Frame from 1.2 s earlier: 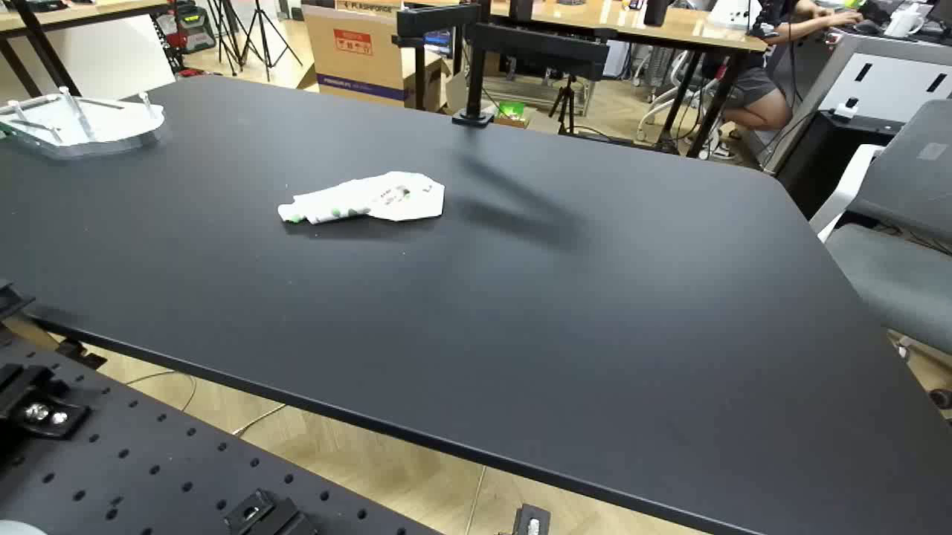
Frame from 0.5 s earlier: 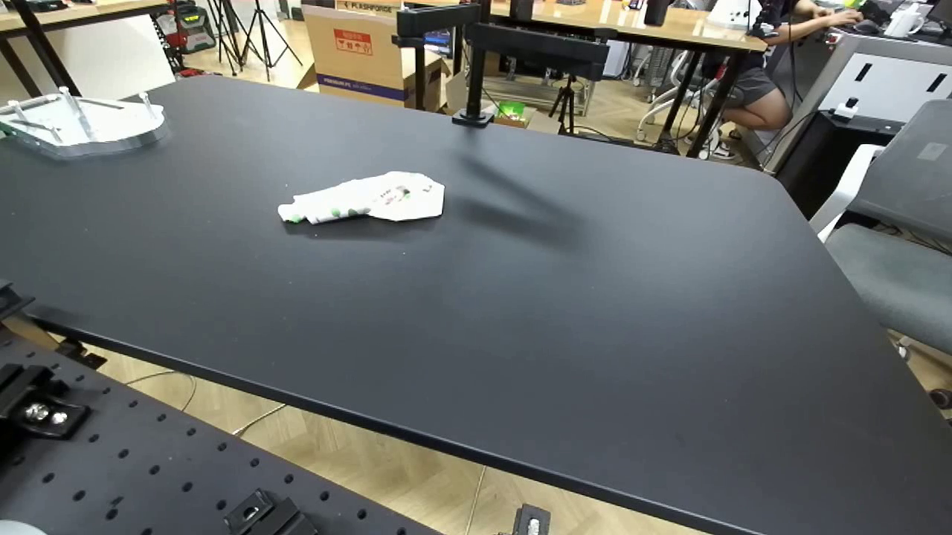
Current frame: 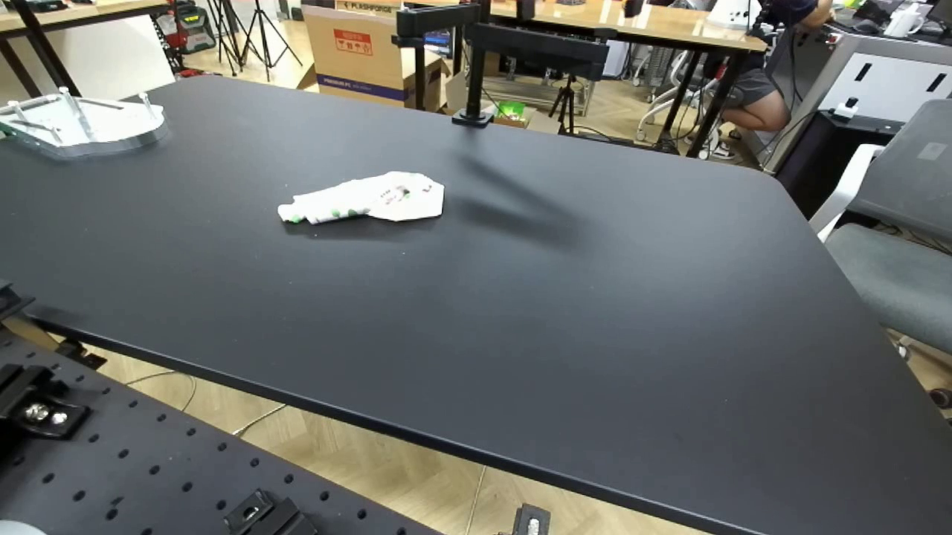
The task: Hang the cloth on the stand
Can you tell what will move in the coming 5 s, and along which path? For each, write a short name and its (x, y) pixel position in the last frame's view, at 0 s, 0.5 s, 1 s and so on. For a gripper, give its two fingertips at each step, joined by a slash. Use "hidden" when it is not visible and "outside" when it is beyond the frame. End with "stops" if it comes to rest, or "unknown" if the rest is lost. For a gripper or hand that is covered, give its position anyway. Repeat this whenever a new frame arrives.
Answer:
white cloth with green print: (369, 198) (369, 198) (369, 198) (369, 198) (369, 198) (369, 198) (369, 199) (369, 200) (375, 202) (361, 187) (344, 129)
black two-finger gripper: (525, 19)/(631, 18) (407, 56)/(483, 64) (377, 72)/(444, 81) (365, 88)/(430, 94) (326, 130)/(383, 137) (318, 145)/(372, 152) (337, 172)/(382, 180) (356, 200)/(391, 208) (369, 206)/(384, 212) (348, 181)/(356, 186) (328, 114)/(336, 118)

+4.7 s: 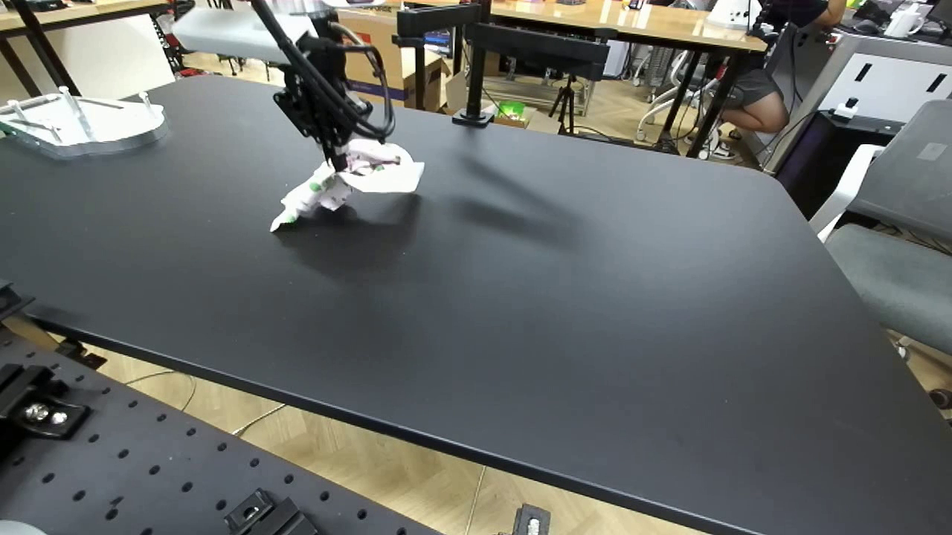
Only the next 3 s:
white cloth with green print: (351, 177) (342, 89) (381, 12) (392, 2) (418, 15) (418, 21) (415, 24)
black two-finger gripper: (333, 165)/(341, 169) (324, 76)/(332, 79) outside outside outside outside outside

